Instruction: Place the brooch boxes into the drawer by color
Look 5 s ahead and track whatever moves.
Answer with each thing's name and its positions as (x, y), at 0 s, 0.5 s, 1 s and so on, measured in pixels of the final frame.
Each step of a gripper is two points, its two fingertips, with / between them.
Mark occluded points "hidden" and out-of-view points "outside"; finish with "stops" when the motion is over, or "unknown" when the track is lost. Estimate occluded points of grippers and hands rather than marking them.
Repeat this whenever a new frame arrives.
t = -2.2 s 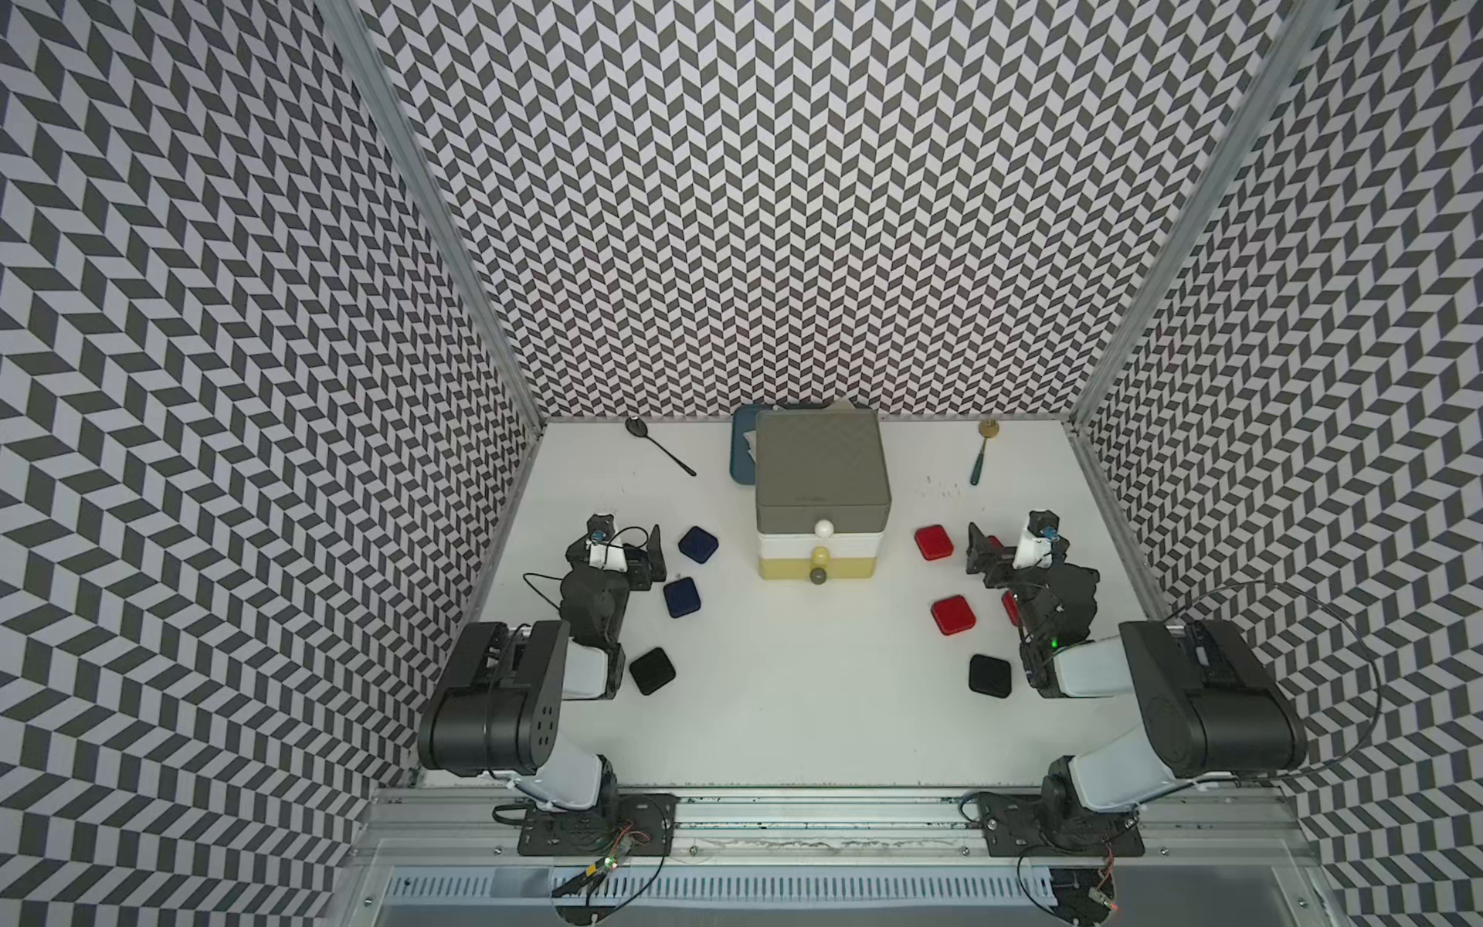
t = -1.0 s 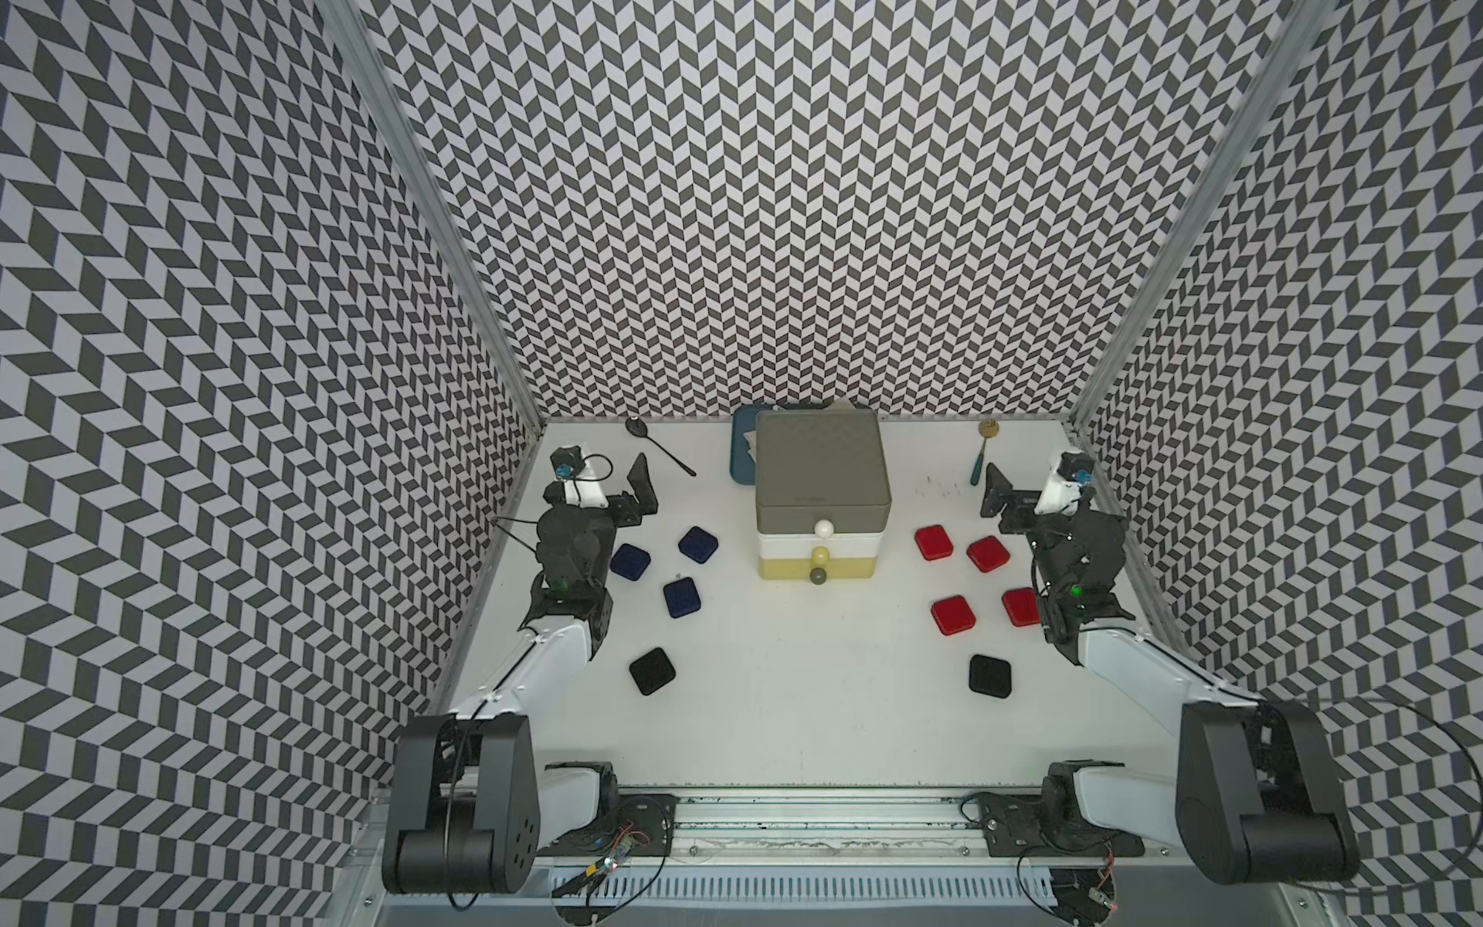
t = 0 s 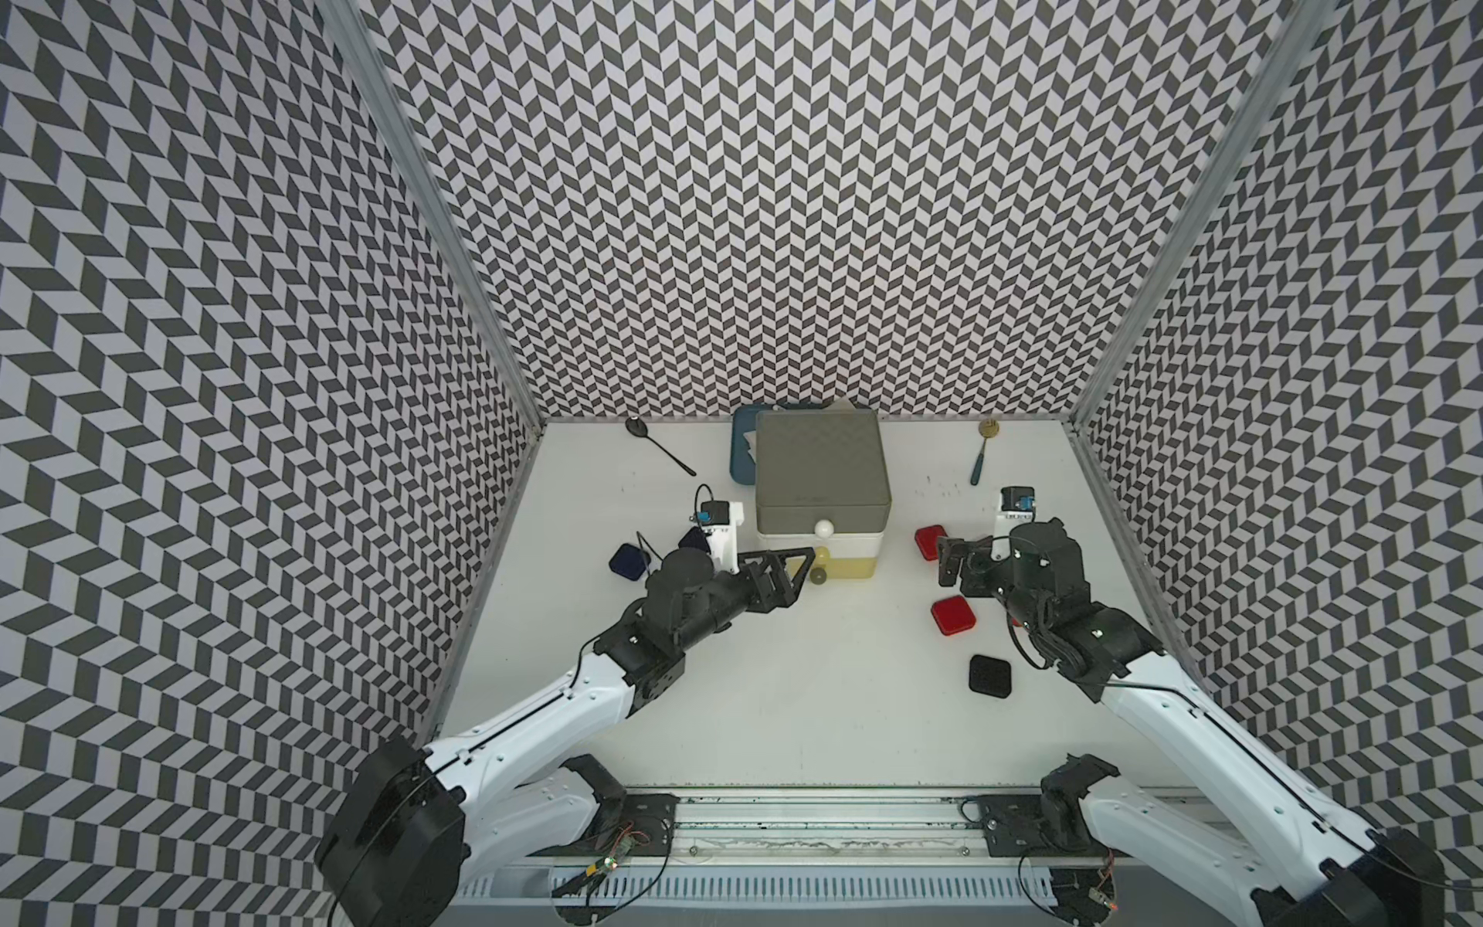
grey drawer with white knob: (823, 475) (823, 475) (823, 475) (823, 475) (823, 475) (823, 481) (823, 486) (825, 516) (827, 547) (825, 565) (825, 568)
robot's left gripper: (771, 553)/(812, 552) (795, 556)/(837, 547) (800, 546)/(842, 534) (805, 536)/(838, 525) (809, 534)/(836, 525) (818, 530)/(833, 524) (815, 535)/(830, 530) (816, 566)/(832, 561) (827, 616)/(843, 611) (820, 631)/(837, 626) (804, 633)/(840, 624)
robot's right gripper: (939, 540)/(1001, 542) (938, 547)/(997, 549) (934, 560)/(990, 562) (931, 562)/(987, 563) (929, 562)/(985, 564) (929, 563)/(984, 564) (926, 565)/(980, 565) (933, 564)/(987, 564) (932, 568)/(985, 566) (934, 569)/(989, 568) (933, 581)/(991, 589)

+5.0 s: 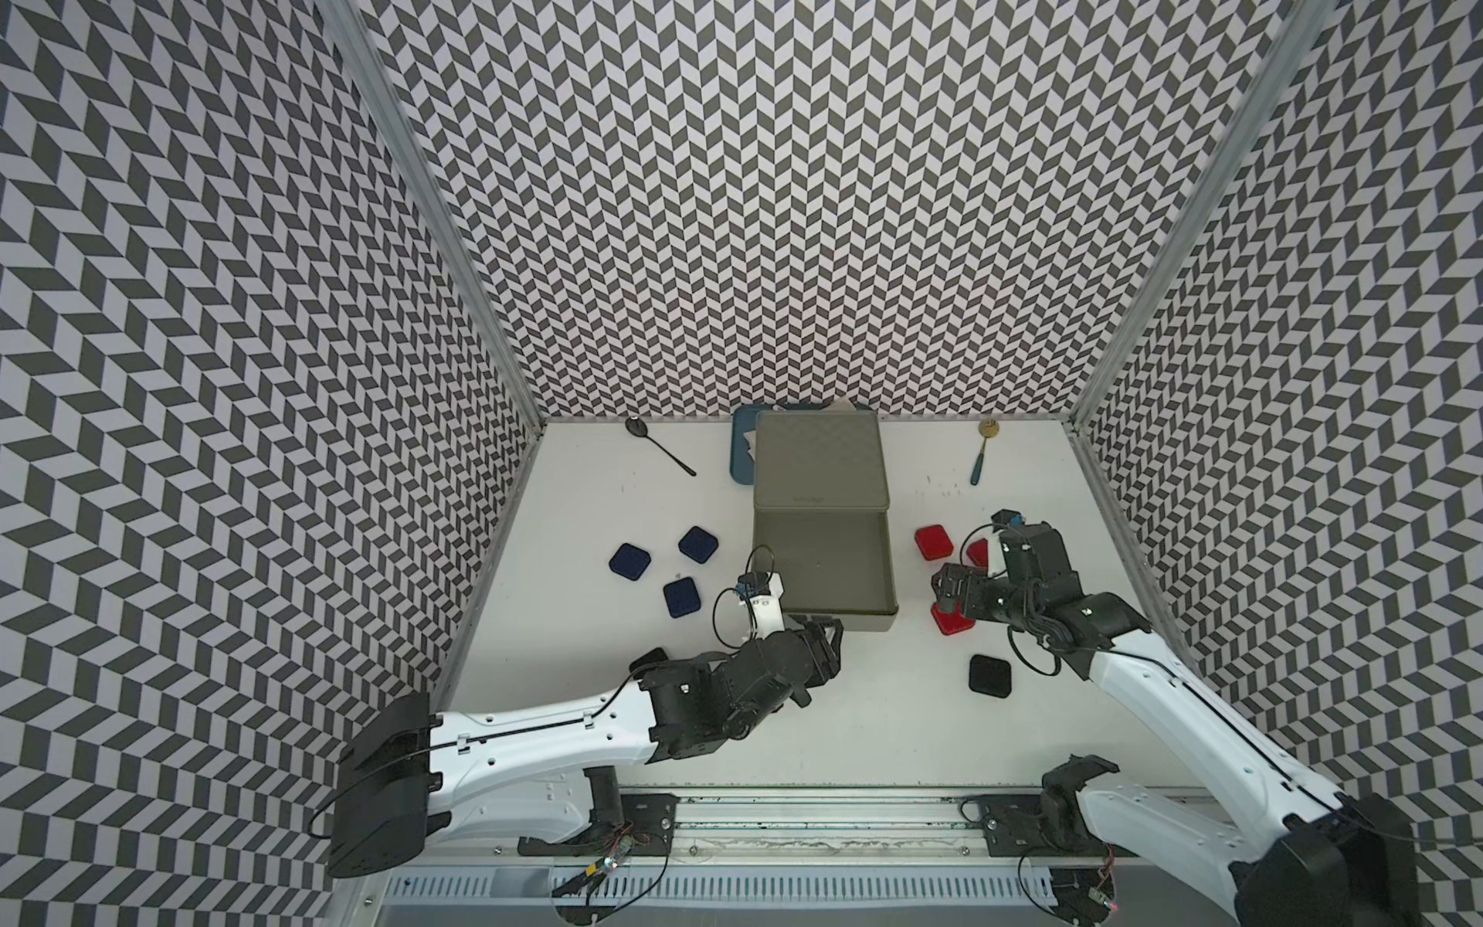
red brooch box: (952, 614) (952, 614) (952, 614) (952, 614) (952, 614) hidden (906, 506) (828, 540) (797, 567) (786, 577) (786, 579)
robot's left gripper: (804, 633)/(840, 624) (831, 644)/(876, 643) (706, 539)/(750, 524) (683, 520)/(731, 504) (677, 526)/(721, 509) (686, 528)/(730, 512) (679, 526)/(724, 509) (661, 523)/(707, 504) (659, 533)/(704, 513) stops
robot's right gripper: (933, 581)/(991, 589) (933, 590)/(991, 599) (929, 611)/(985, 617) (931, 610)/(980, 613) (935, 612)/(972, 614) (940, 553)/(979, 556) (893, 496)/(931, 487) (806, 565)/(835, 534) (793, 589)/(816, 553) (778, 600)/(797, 564) (772, 602)/(793, 563)

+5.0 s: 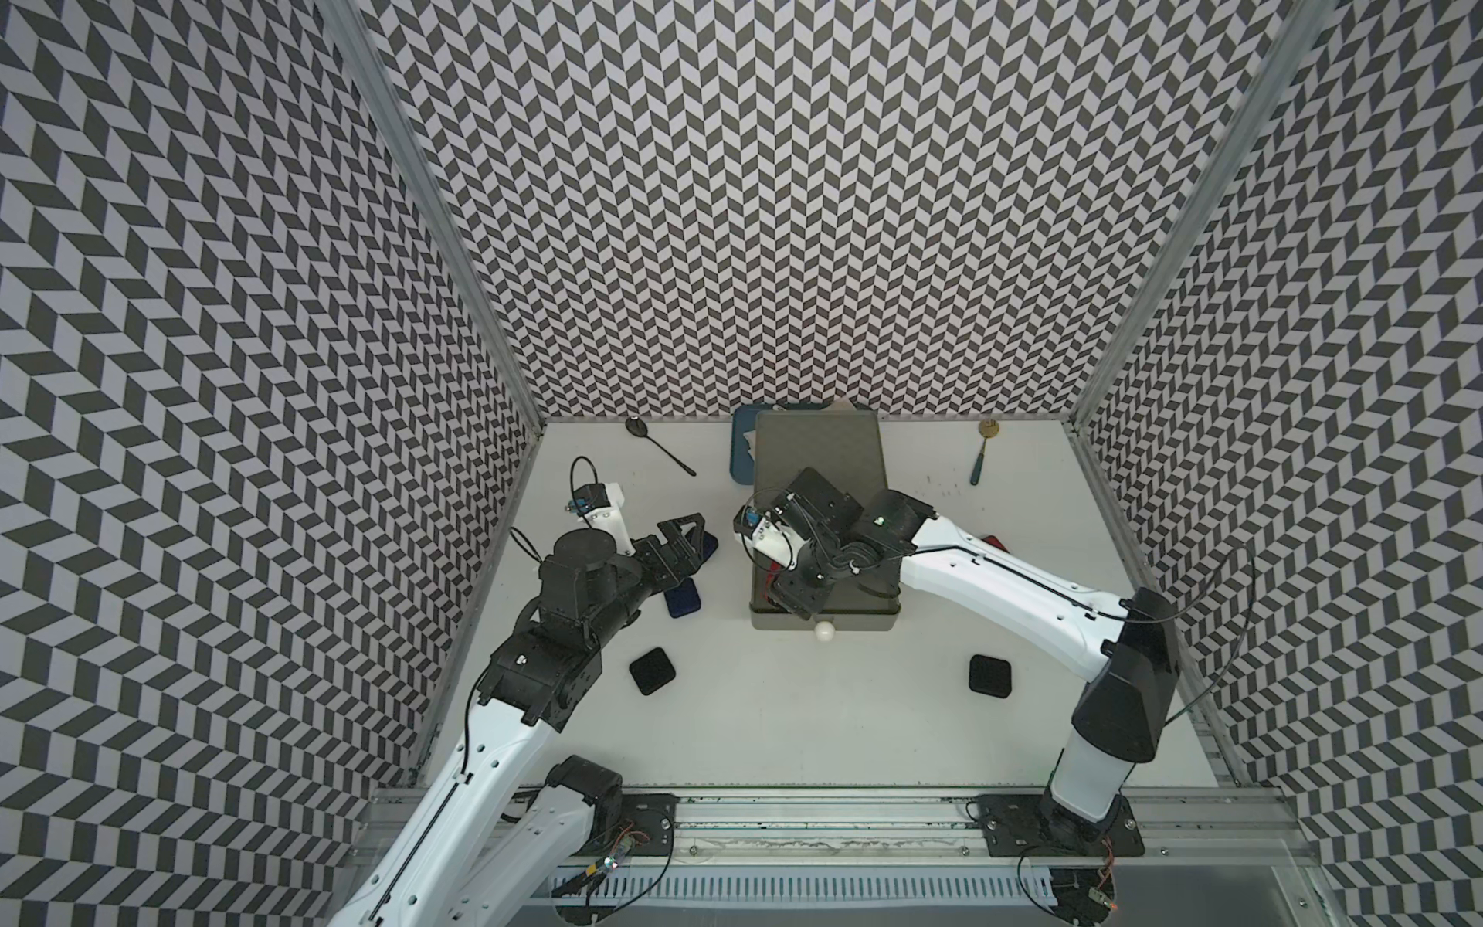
robot's left gripper: (655, 538)/(699, 518) (655, 539)/(698, 518) (659, 539)/(703, 520) (675, 527)/(720, 514) (686, 533)/(729, 524) stops
robot's right gripper: (772, 602)/(793, 563) (768, 592)/(796, 547) (842, 486)/(890, 450) (962, 473)/(1019, 479) (934, 512)/(984, 512) (914, 522)/(961, 516) (914, 528)/(959, 522) (914, 533)/(954, 528) (913, 540)/(950, 534) (918, 542)/(945, 538) (935, 492)/(966, 489)

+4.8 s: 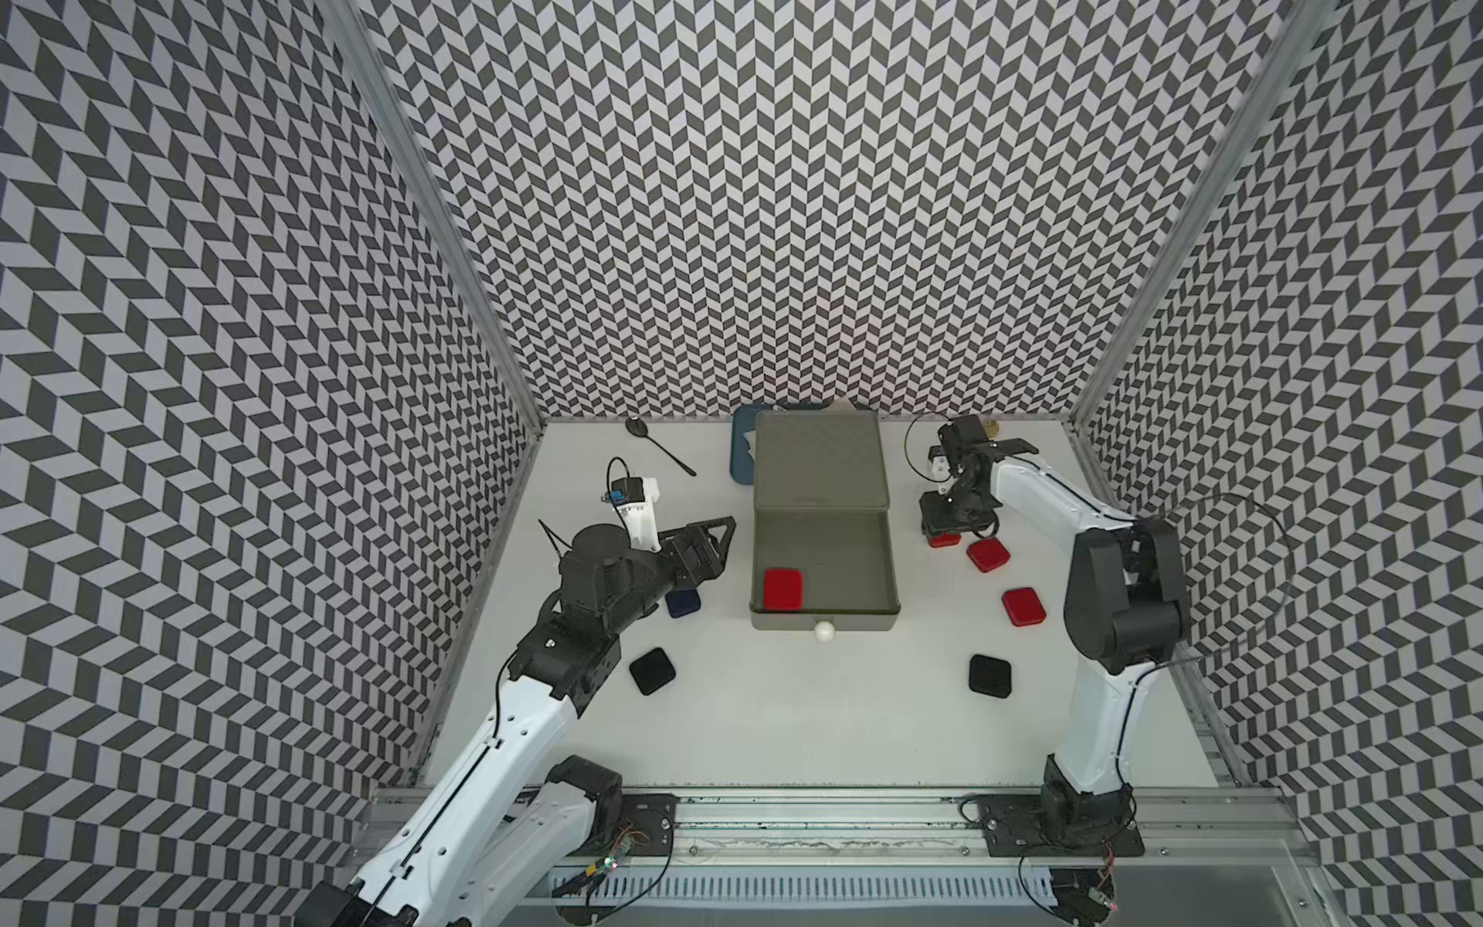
red brooch box: (941, 531) hidden hidden hidden (795, 538) (789, 547) (788, 560) stops
robot's right gripper: (926, 529)/(955, 525) (924, 461)/(957, 455) (825, 500)/(853, 478) (796, 561)/(818, 534) (788, 551)/(808, 522) (778, 558)/(796, 528) (776, 556)/(795, 526) (772, 561)/(797, 521) (762, 534)/(794, 489) (914, 443)/(971, 429) (981, 502)/(1036, 509)

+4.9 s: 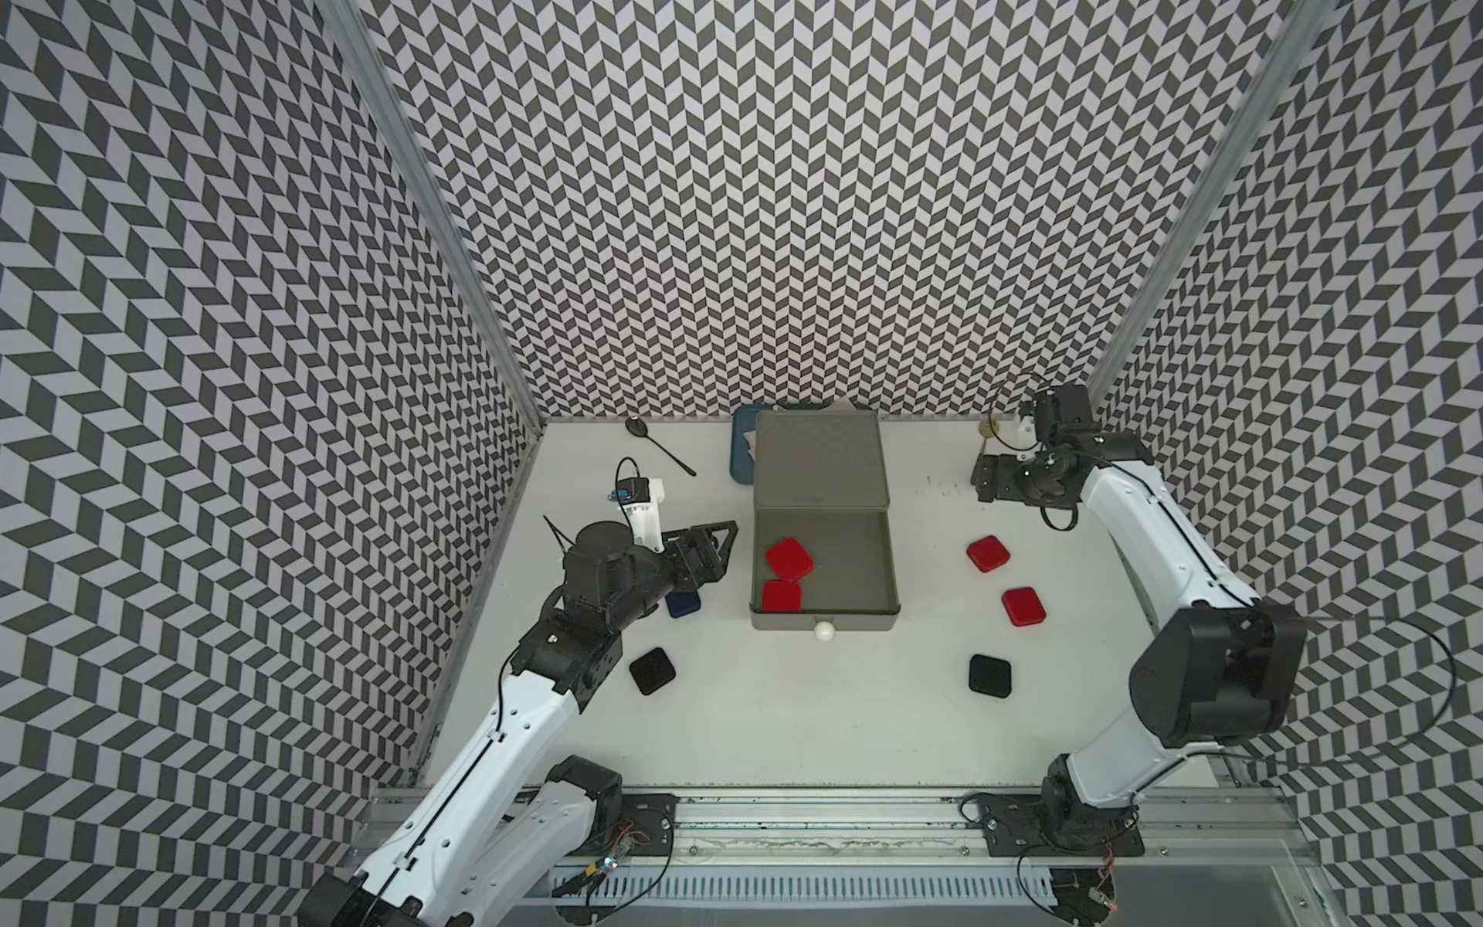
red brooch box: (987, 554) (987, 554) (987, 554) (987, 554) (982, 552) (972, 536) (954, 500) (915, 463) (859, 531) (849, 574) (844, 581)
robot's right gripper: (976, 486)/(1032, 491) (970, 519)/(1021, 526) (965, 534)/(1015, 540) (965, 545)/(1011, 550) (964, 551)/(999, 555) (953, 552)/(987, 553) (947, 493)/(984, 492) (908, 475)/(945, 464) (852, 557)/(883, 535) (840, 590)/(871, 566) (838, 599)/(868, 575)

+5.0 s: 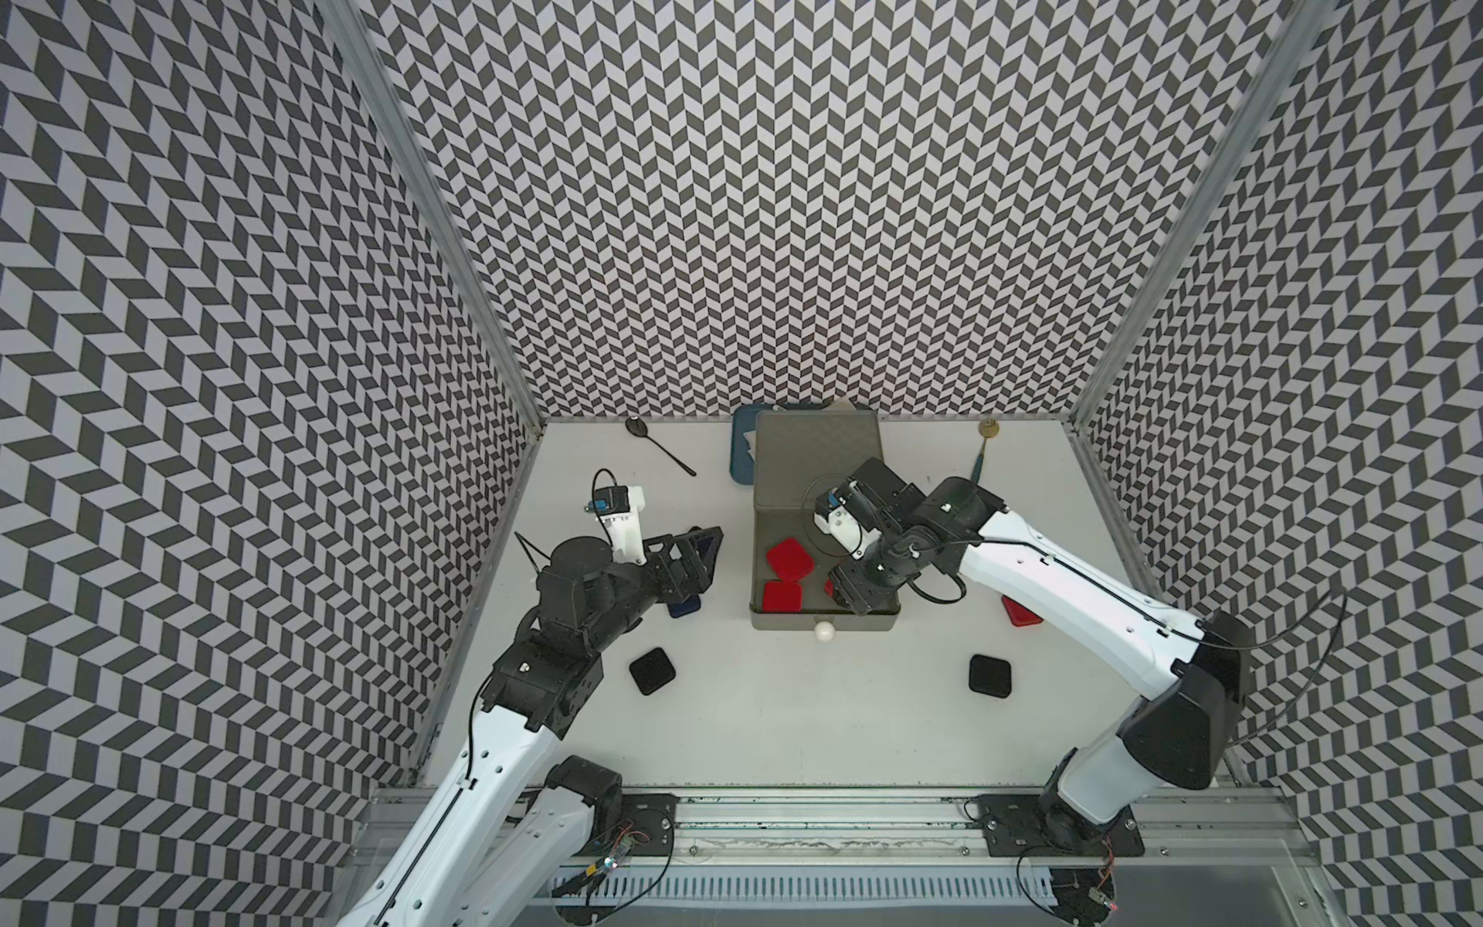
red brooch box: (1022, 605) (1022, 605) (1022, 605) (1022, 605) (1022, 605) (1022, 605) (1022, 605) (1018, 605) (1005, 598) (970, 585) (903, 566)
robot's left gripper: (672, 537)/(719, 531) (671, 538)/(719, 532) (671, 539)/(719, 532) (671, 539)/(719, 533) (692, 540)/(738, 541) (697, 534)/(744, 542) (698, 533)/(744, 543) (696, 533)/(743, 543) (695, 532)/(742, 542) (700, 537)/(744, 543) (713, 539)/(754, 543)
robot's right gripper: (837, 599)/(868, 576) (831, 606)/(863, 581) (825, 594)/(862, 565) (923, 466)/(975, 455) (1004, 512)/(1059, 525) (1001, 567)/(1054, 582) (996, 597)/(1048, 613) (997, 595)/(1037, 607) (991, 595)/(1026, 604) (973, 533)/(1006, 540) (897, 464)/(930, 461)

